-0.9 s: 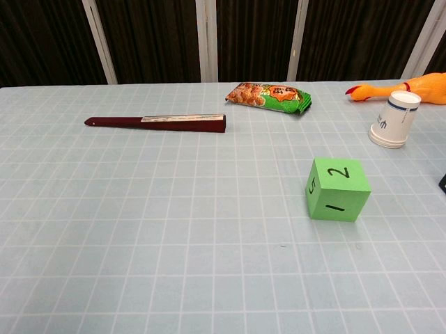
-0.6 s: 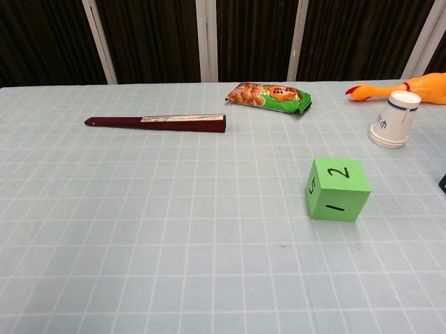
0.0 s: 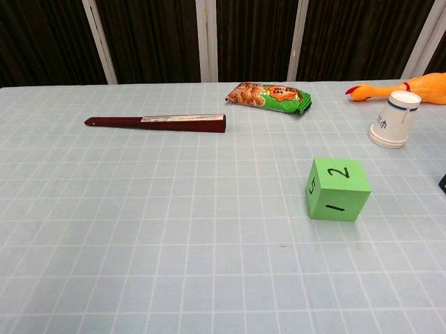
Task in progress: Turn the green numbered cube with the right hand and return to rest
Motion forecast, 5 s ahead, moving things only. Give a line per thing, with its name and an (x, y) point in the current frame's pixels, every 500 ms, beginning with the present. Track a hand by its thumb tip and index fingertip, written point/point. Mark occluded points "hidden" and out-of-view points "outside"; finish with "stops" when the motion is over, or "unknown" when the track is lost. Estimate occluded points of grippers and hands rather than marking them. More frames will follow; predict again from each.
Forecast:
green numbered cube: (337, 190) (337, 190) (337, 190) (337, 190) (337, 190) (337, 190) (338, 190) (342, 191) (349, 191) (355, 190) (364, 186)
silver and black robot hand: outside (445, 89)/(417, 70) (371, 141)/(325, 125) (335, 180)/(294, 171) (333, 200)/(295, 192) (340, 202)/(305, 195) (347, 202)/(312, 196) (356, 202)/(320, 197) (372, 206)/(335, 202) (390, 210)/(351, 207) (411, 206)/(370, 204)

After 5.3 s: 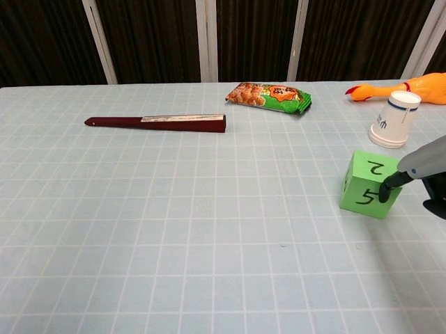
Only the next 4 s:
green numbered cube: (371, 184) (378, 179) (383, 174) (384, 170) (384, 166) stops
silver and black robot hand: (424, 203)/(383, 201) (438, 195)/(399, 194) (445, 187)/(410, 186) (445, 177)/(413, 176) (439, 166)/(409, 165) (439, 150)/(409, 152) outside outside outside

